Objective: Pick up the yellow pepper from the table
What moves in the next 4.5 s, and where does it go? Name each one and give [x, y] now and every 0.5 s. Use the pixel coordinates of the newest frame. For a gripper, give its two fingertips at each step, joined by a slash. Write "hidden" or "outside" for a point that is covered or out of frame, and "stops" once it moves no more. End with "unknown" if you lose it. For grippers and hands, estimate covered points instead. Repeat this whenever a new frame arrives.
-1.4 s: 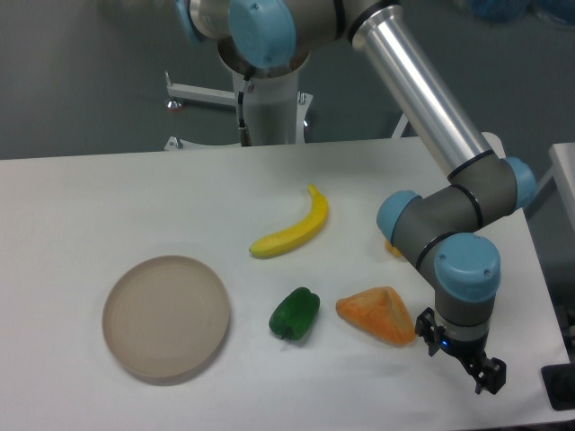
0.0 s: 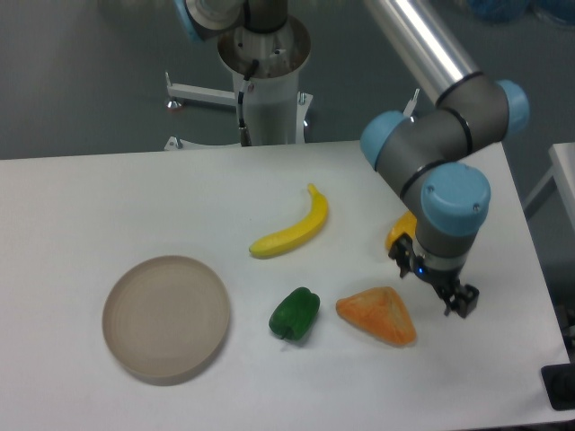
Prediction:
yellow pepper: [404, 236] [404, 236] [404, 236] [404, 236] [404, 236] [405, 238] [409, 244] [413, 255] [411, 285] [409, 292]
gripper: [447, 309]/[406, 275] [447, 257]/[408, 226] [432, 247]/[396, 217] [425, 247]/[392, 216] [427, 242]/[393, 212] [425, 239]/[396, 214] [422, 237]/[403, 220] [431, 254]/[410, 237] [431, 288]/[408, 271] [429, 294]/[406, 276]

